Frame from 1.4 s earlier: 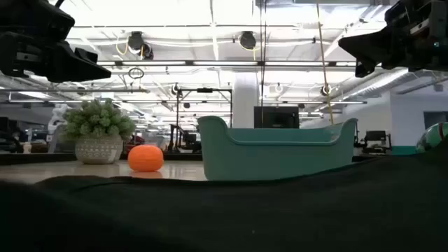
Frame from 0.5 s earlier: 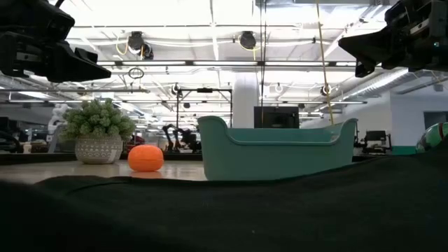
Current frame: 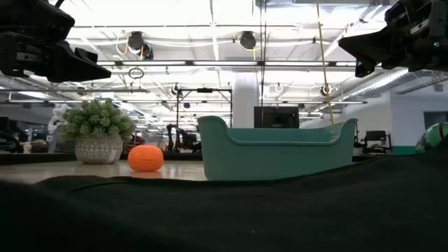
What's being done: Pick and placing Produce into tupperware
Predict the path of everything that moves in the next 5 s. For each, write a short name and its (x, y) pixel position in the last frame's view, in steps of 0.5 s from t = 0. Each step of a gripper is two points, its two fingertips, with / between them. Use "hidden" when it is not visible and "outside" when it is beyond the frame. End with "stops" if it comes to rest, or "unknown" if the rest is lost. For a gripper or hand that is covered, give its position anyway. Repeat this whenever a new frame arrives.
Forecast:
robot's left gripper: (110, 75)/(109, 75) (110, 75)/(109, 75) (110, 75)/(109, 75) (110, 75)/(109, 75) (110, 75)/(109, 75) (110, 75)/(109, 75) (110, 74)/(109, 74) (112, 69)/(110, 69) (115, 39)/(113, 38) (121, 33)/(120, 32) (149, 29)/(149, 27)
robot's right gripper: (340, 44)/(340, 44) (340, 44)/(340, 44) (340, 44)/(340, 44) (340, 44)/(340, 44) (340, 44)/(340, 44) (340, 44)/(340, 44) (340, 44)/(340, 44) (340, 43)/(340, 43) (341, 33)/(341, 33) stops

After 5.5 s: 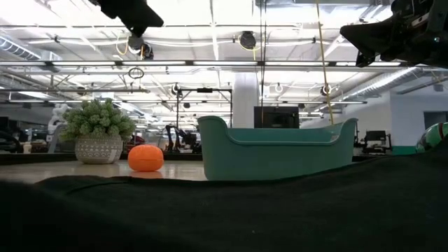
robot's left gripper: (164, 25)/(163, 24) (176, 38)/(175, 37) (164, 69)/(163, 67) (167, 77)/(165, 74) (164, 80)/(155, 66) (163, 95)/(152, 80) (161, 122)/(148, 112) (162, 134)/(149, 128) (165, 133)/(152, 129) (160, 145)/(147, 144) (156, 172)/(140, 177)

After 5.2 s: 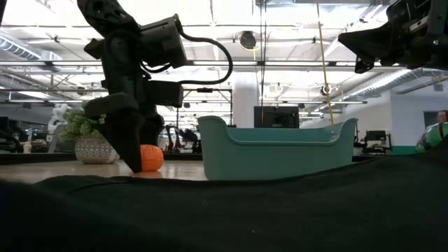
orange toy pumpkin: (146, 158) (145, 151) (145, 144) (154, 116) (178, 77) (184, 67) (201, 50) (226, 37) (253, 56) (262, 76) (265, 69)
robot's left gripper: (157, 173)/(140, 179) (156, 173)/(144, 178) (156, 158)/(145, 160) (164, 132)/(154, 130) (192, 87)/(185, 80) (196, 82)/(188, 75) (211, 65)/(205, 55) (240, 39)/(238, 27) (270, 68)/(258, 64) (288, 80)/(266, 92) (294, 69)/(278, 70)

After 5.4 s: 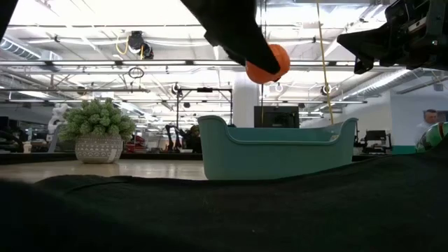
orange toy pumpkin: (267, 64) (261, 85) (256, 103) (257, 101) (257, 99) (261, 95) (270, 119) (269, 128) (268, 131) (267, 131) (268, 136)
robot's left gripper: (279, 76)/(279, 70) (281, 103)/(291, 100) (264, 116)/(268, 114) (269, 119)/(264, 118) (270, 118)/(258, 120) (280, 104)/(260, 104) (288, 129)/(263, 138) (288, 140)/(258, 152) stops

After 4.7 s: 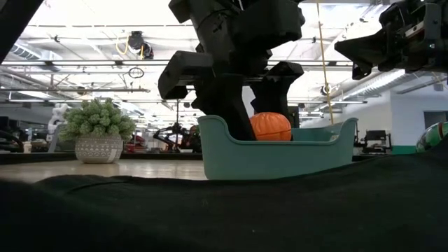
orange toy pumpkin: (267, 131) (268, 139) (268, 147) (271, 153) (276, 156) stops
teal plastic bin: (277, 150) (273, 149) (269, 147) (267, 146) (269, 149) stops
robot's left gripper: (287, 141)/(258, 151) (287, 151)/(257, 160) (291, 157)/(263, 168) (295, 154)/(260, 170) (303, 129)/(268, 148) (286, 98)/(264, 114) (275, 97)/(275, 97) (288, 102)/(287, 102) (280, 120)/(280, 120) (280, 124)/(280, 124) (281, 133)/(281, 133)

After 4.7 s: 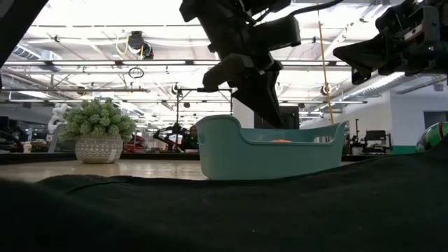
robot's left gripper: (281, 124)/(281, 124) (282, 132)/(282, 132) (285, 131)/(285, 131) (292, 122)/(292, 122) (265, 55)/(265, 55) outside outside (184, 27)/(184, 27) (147, 32)/(147, 32) (133, 57)/(133, 57) (128, 63)/(128, 63)

